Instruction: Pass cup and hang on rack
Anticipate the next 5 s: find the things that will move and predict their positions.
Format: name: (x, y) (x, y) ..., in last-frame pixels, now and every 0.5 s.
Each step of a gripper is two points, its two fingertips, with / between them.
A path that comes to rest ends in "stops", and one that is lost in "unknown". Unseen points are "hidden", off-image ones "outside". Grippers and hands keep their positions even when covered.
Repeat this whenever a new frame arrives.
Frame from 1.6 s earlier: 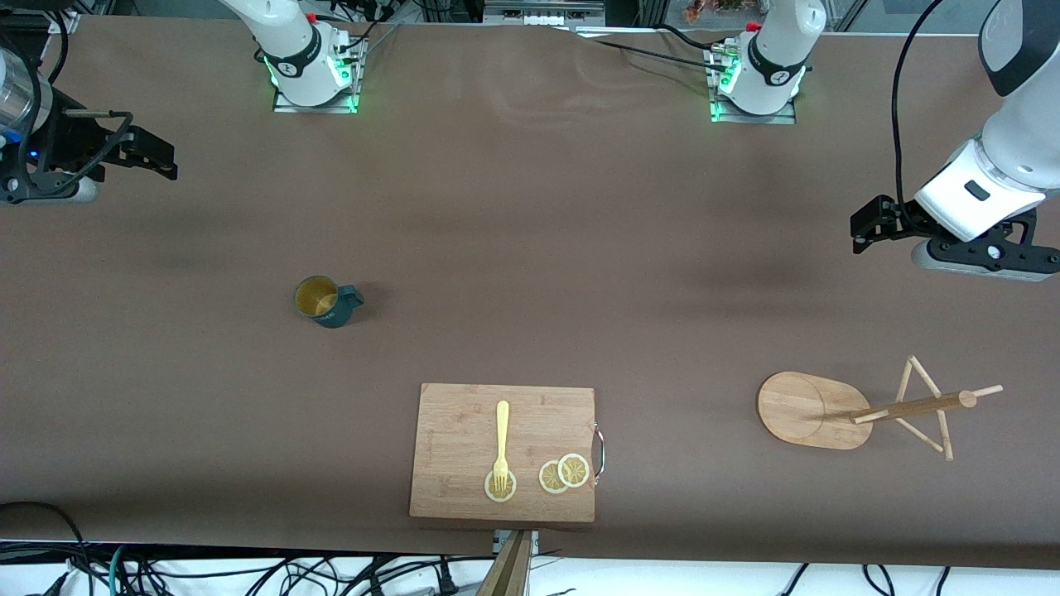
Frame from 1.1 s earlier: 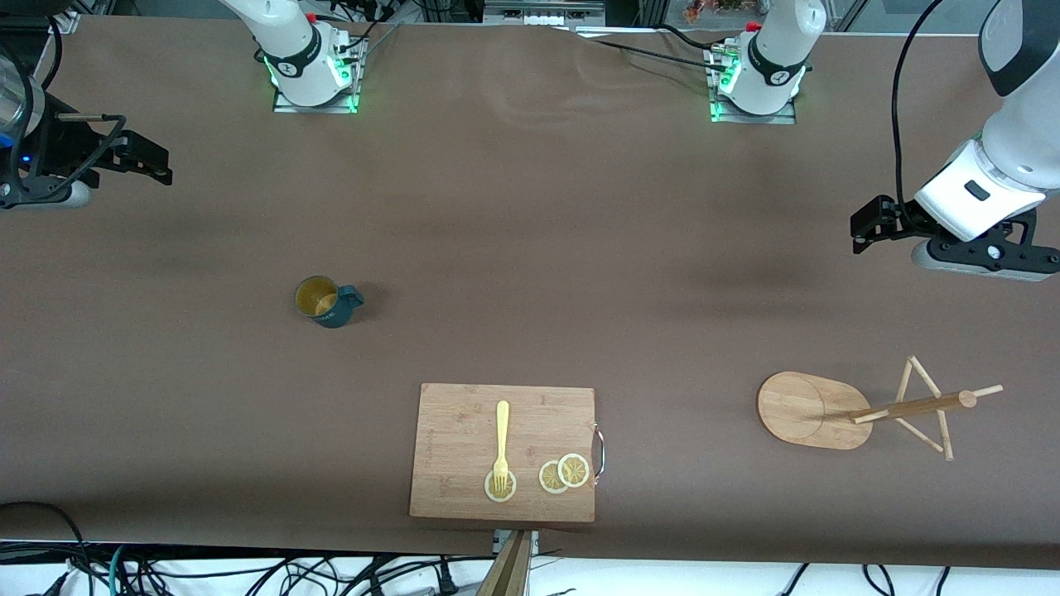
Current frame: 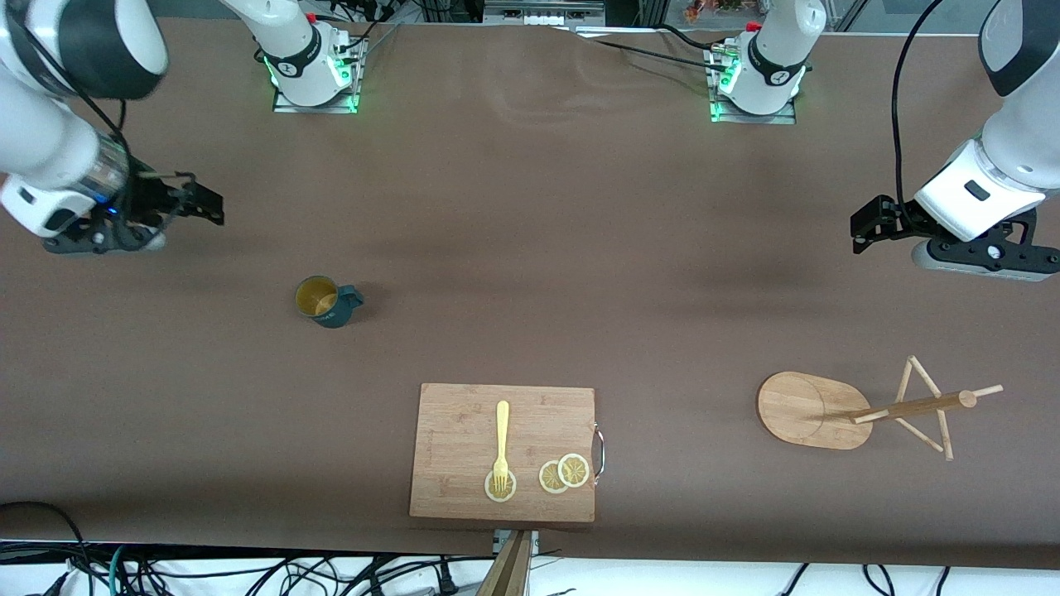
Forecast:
teal cup with yellow interior: (326, 301) (326, 301) (326, 301) (333, 299) (340, 297) (374, 295) (473, 288) (547, 273) (578, 260) (609, 247) (614, 245)
robot's right gripper: (164, 225)/(220, 221) (217, 265)/(266, 261) (256, 287)/(300, 281) (279, 295)/(304, 292) (300, 294)/(303, 294) (339, 290)/(343, 291) (452, 279)/(455, 281) (555, 249)/(558, 251) (591, 231)/(594, 233) (585, 227)/(610, 238) (532, 235)/(576, 256)

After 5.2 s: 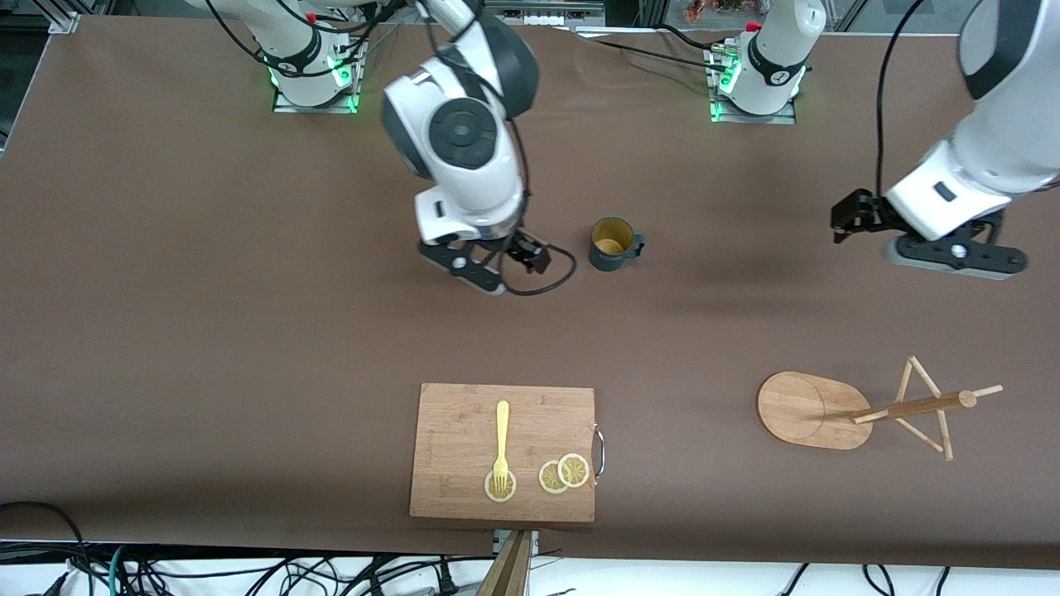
teal cup with yellow interior: (614, 245) (614, 245) (614, 245) (614, 245) (614, 245) (614, 245) (614, 245) (614, 245) (614, 245) (617, 247) (641, 261)
robot's left gripper: (836, 236)/(903, 247) (751, 221)/(808, 239) (684, 219)/(732, 244) (687, 233)/(718, 274) (699, 240)/(708, 287) (676, 238)/(675, 284) (659, 227)/(657, 270) (648, 228)/(650, 267) (632, 233)/(635, 258) (630, 241)/(631, 250) (647, 255)/(648, 265)
robot's right gripper: (481, 242)/(527, 268) (345, 224)/(397, 247) (224, 150)/(280, 164) (142, 152)/(198, 156) (110, 150)/(171, 153) (109, 158)/(173, 163) (107, 166)/(172, 172) (101, 187)/(167, 192) stops

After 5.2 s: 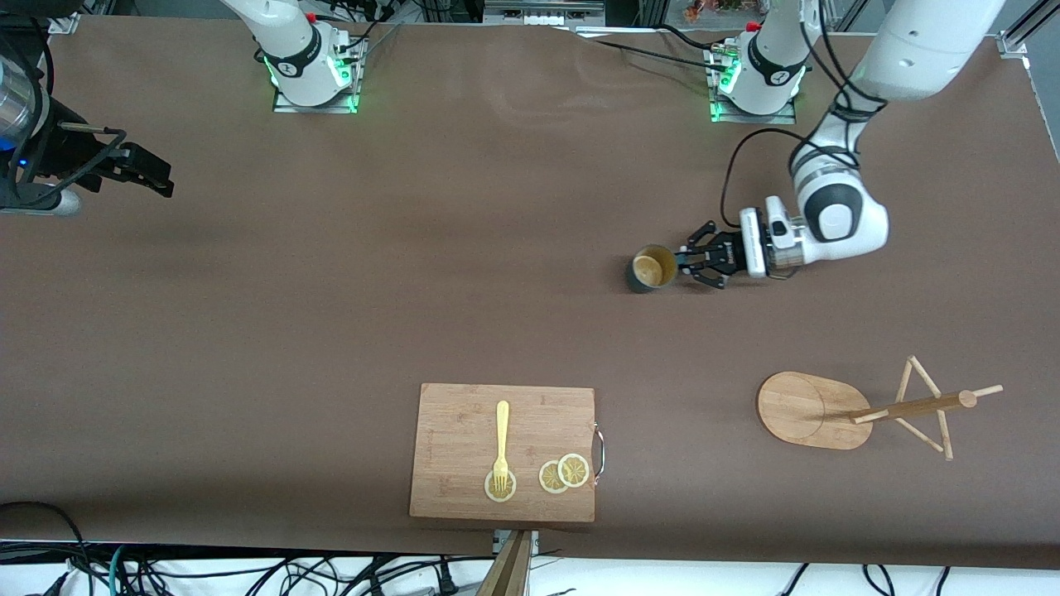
teal cup with yellow interior: (653, 268) (730, 281) (792, 286) (838, 275) (873, 290) (893, 333) (905, 346) (916, 351) (910, 360) (904, 369) (902, 372)
robot's left gripper: (667, 260)/(668, 269) (759, 272)/(761, 282) (802, 263)/(804, 272) (856, 250)/(854, 256) (894, 266)/(889, 270) (914, 308)/(905, 309) (927, 329)/(916, 328) (940, 325)/(929, 325) (956, 327)/(941, 326) (988, 321)/(938, 320) (962, 301)/(940, 303)

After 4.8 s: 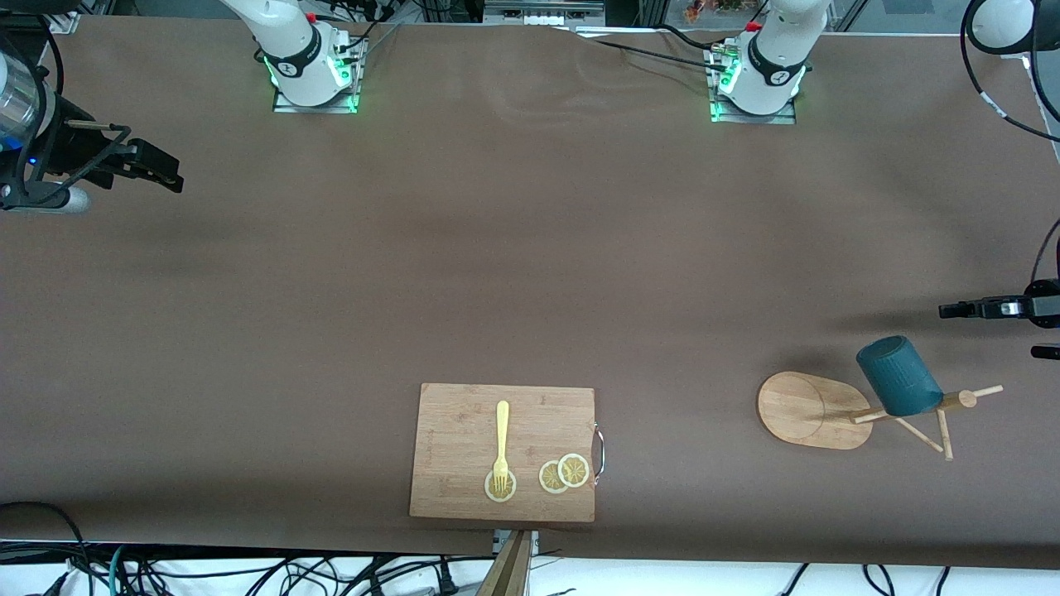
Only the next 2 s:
robot's left gripper: (978, 310)/(941, 310) (941, 295)/(948, 302) (875, 293)/(929, 310) (822, 284)/(888, 300) (852, 277)/(919, 287)

